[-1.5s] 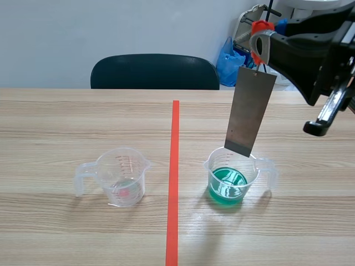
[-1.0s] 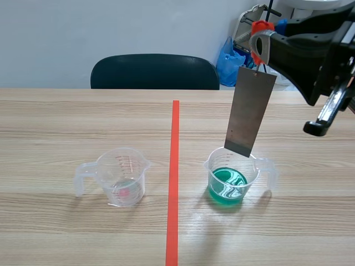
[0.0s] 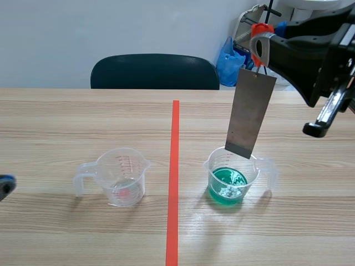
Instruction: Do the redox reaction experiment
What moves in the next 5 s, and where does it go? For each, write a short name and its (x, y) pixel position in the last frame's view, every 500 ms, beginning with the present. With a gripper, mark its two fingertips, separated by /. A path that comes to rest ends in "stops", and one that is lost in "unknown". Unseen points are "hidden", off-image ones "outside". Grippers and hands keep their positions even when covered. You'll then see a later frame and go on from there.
robot's left gripper: (18, 171)/(18, 171) (116, 135)/(116, 135) (180, 127)/(180, 127) (203, 123)/(203, 123) (204, 123)/(204, 123) (126, 118)/(126, 118) outside outside outside outside outside

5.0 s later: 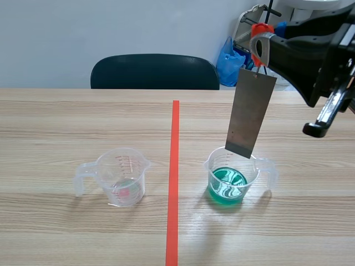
metal plate with red tag: (251, 104) (251, 104) (251, 104) (251, 104) (251, 104) (251, 104) (250, 106) (232, 104) (192, 100) (153, 109) (115, 118)
robot's right gripper: (261, 38)/(261, 37) (261, 38)/(261, 37) (261, 38)/(261, 37) (261, 38)/(261, 37) (261, 38)/(261, 37) (261, 38)/(261, 37) (261, 38)/(261, 37) (235, 34)/(235, 33) (161, 18)/(161, 17) (119, 32)/(119, 32) (92, 56)/(93, 56)

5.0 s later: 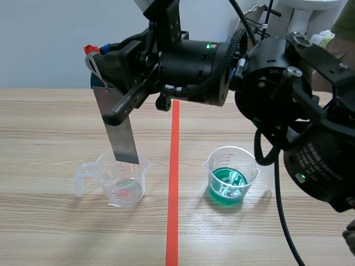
metal plate with red tag: (115, 118) (111, 117) (108, 117) (109, 116) (109, 116) (109, 116) (109, 116) (109, 116) (109, 116) (108, 119) (105, 124)

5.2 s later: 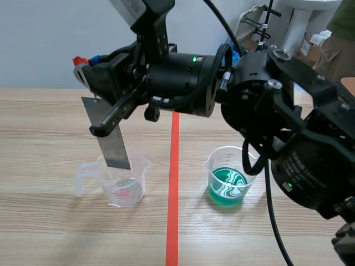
metal plate with red tag: (104, 126) (114, 140) (109, 155) (112, 152) (116, 150) (120, 152) (121, 153) (118, 157) (109, 173) stops
robot's right gripper: (85, 74)/(85, 73) (99, 88)/(99, 88) (96, 116)/(96, 115) (97, 112)/(98, 112) (101, 114)/(102, 113) (107, 120)/(107, 120) (107, 120)/(107, 120) (102, 141)/(116, 112) (95, 156)/(121, 102) stops

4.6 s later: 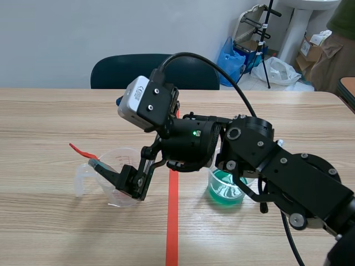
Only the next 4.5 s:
metal plate with red tag: (109, 173) (109, 173) (109, 173) (109, 173) (109, 173) (109, 173) (108, 173) (107, 182) (107, 188) (108, 187)
robot's right gripper: (95, 156)/(121, 102) (95, 156)/(121, 102) (95, 156)/(121, 102) (95, 156)/(121, 102) (95, 156)/(121, 102) (95, 156)/(121, 102) (95, 156)/(121, 102) (99, 183)/(126, 125) (163, 184)/(195, 121) (231, 139)/(277, 90)

